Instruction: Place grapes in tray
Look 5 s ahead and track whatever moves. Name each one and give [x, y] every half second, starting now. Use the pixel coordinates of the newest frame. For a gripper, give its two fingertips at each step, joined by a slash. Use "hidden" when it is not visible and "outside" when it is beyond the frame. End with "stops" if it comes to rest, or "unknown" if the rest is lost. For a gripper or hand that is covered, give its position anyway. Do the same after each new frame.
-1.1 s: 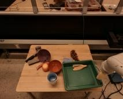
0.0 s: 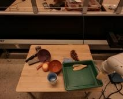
robot's right gripper: [98, 77]/[102, 64] [98, 77]/[102, 64] [98, 77]/[102, 64] [95, 71]/[99, 59] [86, 58]/[91, 47] [77, 52]/[82, 43] [73, 52]/[79, 44] [73, 55]/[79, 47] [72, 56]/[77, 50] [71, 56]/[74, 52] [72, 54]/[73, 53]

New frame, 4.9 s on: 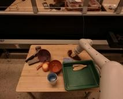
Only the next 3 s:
dark red grape bunch: [74, 55] [76, 51] [83, 53] [84, 66] [84, 77] [84, 77] [84, 75]
robot's right gripper: [72, 54]/[72, 54] [76, 50]/[76, 50] [82, 52]/[82, 52] [84, 64]/[84, 63] [84, 78]/[85, 74] [83, 79]/[86, 68] [84, 78]/[86, 67]

